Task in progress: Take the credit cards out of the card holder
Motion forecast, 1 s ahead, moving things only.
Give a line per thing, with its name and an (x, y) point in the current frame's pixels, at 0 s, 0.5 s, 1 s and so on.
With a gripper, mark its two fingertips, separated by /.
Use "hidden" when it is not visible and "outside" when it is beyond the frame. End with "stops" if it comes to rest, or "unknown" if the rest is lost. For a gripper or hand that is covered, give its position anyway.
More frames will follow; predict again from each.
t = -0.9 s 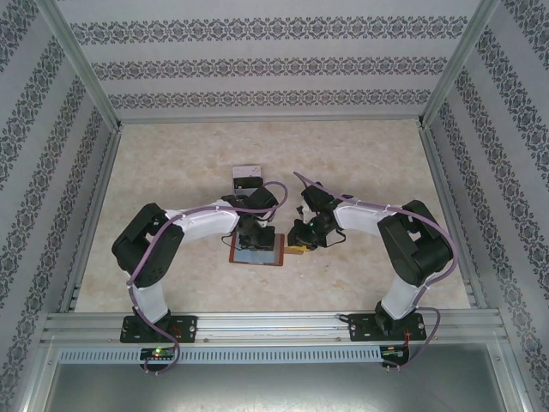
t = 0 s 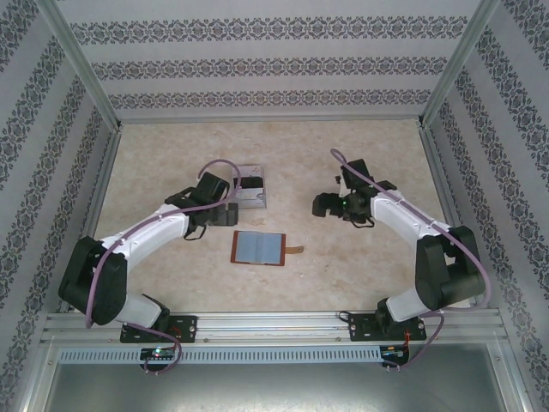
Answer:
robot's left gripper: (205, 213)/(235, 213) (151, 208)/(181, 206) (159, 192)/(187, 190)
robot's right gripper: (318, 212)/(345, 216) (357, 201)/(386, 203) (357, 185)/(386, 186)

